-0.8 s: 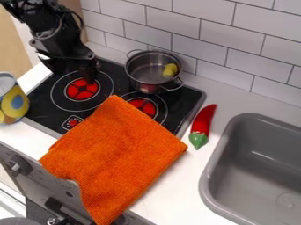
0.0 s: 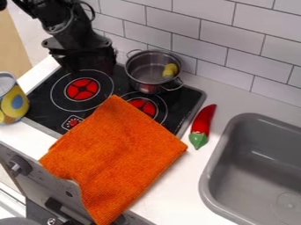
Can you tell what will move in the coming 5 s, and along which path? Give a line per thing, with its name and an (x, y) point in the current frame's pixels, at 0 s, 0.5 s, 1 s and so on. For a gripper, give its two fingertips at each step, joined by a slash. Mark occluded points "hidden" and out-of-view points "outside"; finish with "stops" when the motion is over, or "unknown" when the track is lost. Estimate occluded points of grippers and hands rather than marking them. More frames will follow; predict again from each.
black robot gripper: (73, 72)/(110, 74) (111, 66)/(148, 60) (124, 67)/(161, 60) (131, 70)/(167, 63) (138, 71)/(174, 64) (143, 74)/(178, 67) (147, 75)/(181, 68) (149, 75)/(182, 69) (149, 76)/(182, 70) (153, 79)/(178, 73) (156, 82)/(174, 77)

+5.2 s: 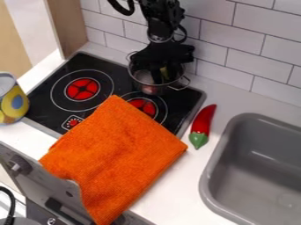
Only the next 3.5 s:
toy knife with yellow handle: (165, 78) (162, 73) (155, 58) (146, 70) (136, 100) (133, 135) (153, 159) (161, 179)
black robot gripper: (158, 83)/(172, 79) (156, 79)/(170, 75) (148, 64)/(163, 60) (140, 75)/(156, 73) (132, 102)/(147, 105) (130, 136)/(145, 142) (151, 160)/(165, 167) (159, 180)/(172, 188)

